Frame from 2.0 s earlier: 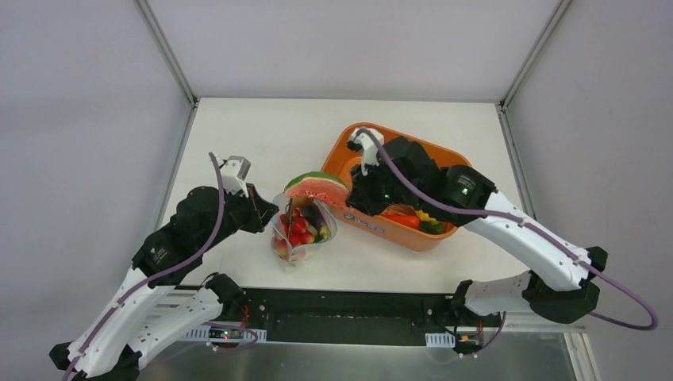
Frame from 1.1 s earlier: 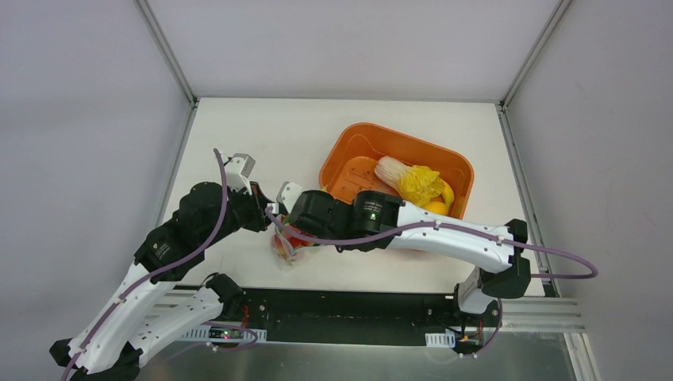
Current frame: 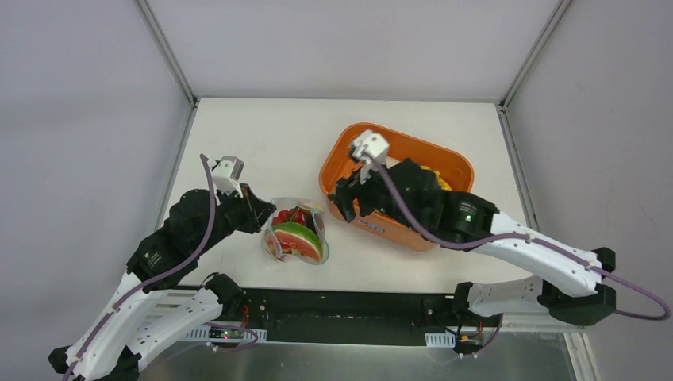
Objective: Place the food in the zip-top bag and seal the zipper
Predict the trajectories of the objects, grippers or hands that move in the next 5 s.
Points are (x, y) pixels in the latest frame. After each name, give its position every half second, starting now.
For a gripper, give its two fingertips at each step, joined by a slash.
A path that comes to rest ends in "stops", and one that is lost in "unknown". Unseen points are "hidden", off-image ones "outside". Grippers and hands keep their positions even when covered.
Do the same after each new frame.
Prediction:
watermelon slice: (298, 240) (294, 239) (293, 239) (293, 238) (293, 238) (293, 236) (301, 233) (310, 231) (316, 232) (321, 233) (325, 234)
clear zip-top bag with blue zipper: (296, 231) (293, 231) (293, 231) (293, 230) (293, 229) (293, 229) (309, 232) (328, 236) (332, 239) (336, 242) (341, 244)
robot's left gripper: (276, 204)/(276, 204) (275, 204)/(275, 204) (275, 209)/(275, 209) (278, 209)/(279, 209) (278, 209)/(278, 209) (278, 209)/(278, 209) (250, 204)/(277, 214) (255, 210)/(281, 223) (270, 205)/(293, 220) (325, 184)/(342, 205) (339, 185)/(351, 204)
robot's right gripper: (329, 194)/(350, 175) (323, 227)/(339, 214) (332, 215)/(342, 191) (331, 215)/(331, 192) (322, 208)/(321, 196) (318, 200)/(318, 200) (325, 199)/(325, 199) (342, 202)/(342, 202) (345, 206)/(345, 206) (350, 218)/(350, 218) (354, 221)/(354, 221)

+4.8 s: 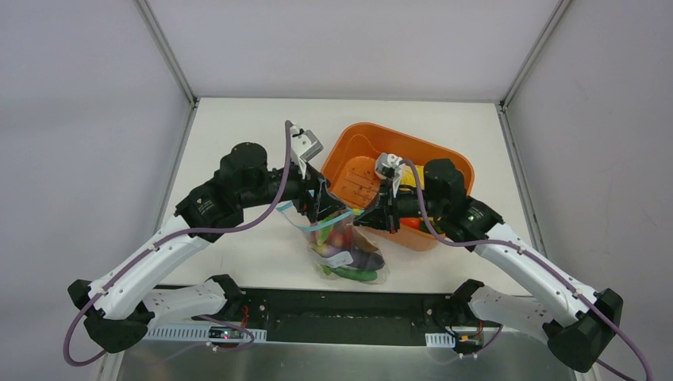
robot's left gripper: (333, 183)/(347, 203) (352, 195)/(360, 212) (358, 198)/(363, 215) (364, 212)/(365, 224) (363, 218)/(363, 219) (359, 215)/(360, 217) (352, 217)/(352, 219) (340, 218)/(341, 220) (343, 220)/(343, 222) (348, 223)/(349, 224) (341, 218)/(341, 220)

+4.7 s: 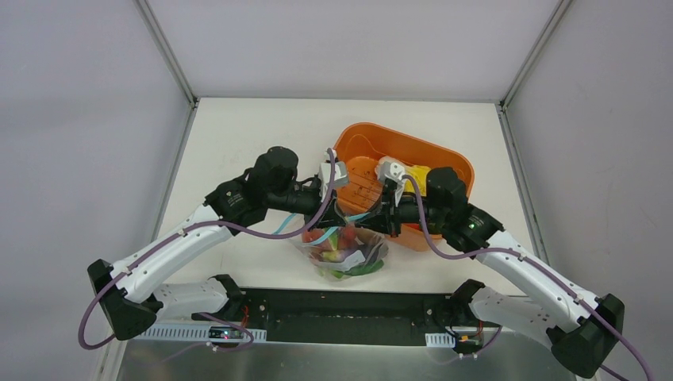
watermelon slice: (319, 239) (317, 239) (315, 239) (316, 240) (319, 240) (319, 239) (311, 241) (310, 239) (313, 235) (316, 222) (310, 210)
clear zip-top bag with blue zipper: (339, 244) (335, 245) (331, 245) (330, 244) (332, 246) (332, 246) (326, 246) (326, 246) (328, 244) (330, 239) (324, 237)
robot's left gripper: (347, 220)/(348, 221) (333, 219)/(334, 221) (325, 223)/(326, 225) (334, 227)/(335, 228) (337, 228)/(337, 229) (335, 225)/(335, 226) (323, 223)/(323, 225) (309, 226)/(309, 228) (290, 228)/(291, 229) (275, 225)/(279, 229) (241, 197)/(272, 215)
robot's right gripper: (355, 223)/(355, 223) (360, 218)/(360, 218) (359, 218)/(359, 218) (353, 226)/(358, 205) (350, 229)/(350, 221) (347, 222)/(347, 222) (348, 220)/(348, 220) (349, 218)/(349, 218) (353, 216)/(353, 216) (354, 209)/(354, 209) (325, 192)/(325, 192)

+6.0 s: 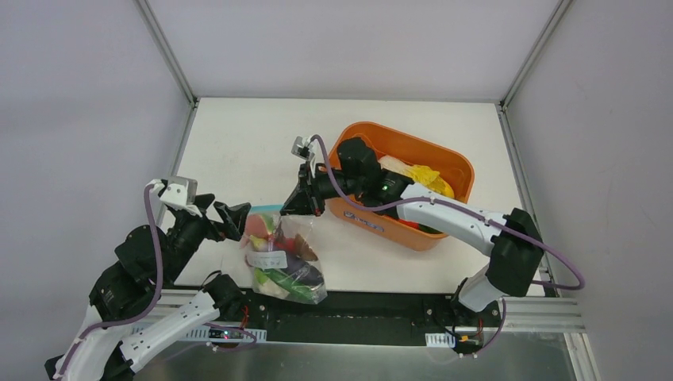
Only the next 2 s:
watermelon slice: (261, 225) (268, 210) (274, 197) stops
clear zip-top bag with blue zipper: (283, 254) (285, 236) (286, 220) stops
orange plastic bin: (396, 185) (396, 185) (396, 185) (409, 166) (409, 165)
robot's left gripper: (214, 192)/(249, 202) (222, 192)/(256, 202) (232, 194)/(266, 204) (237, 195)/(271, 201) (225, 197)/(259, 191)
robot's right gripper: (281, 210)/(281, 210) (291, 189)/(303, 180) (323, 242)/(333, 228) (351, 204)/(370, 196) (386, 163)/(414, 162)

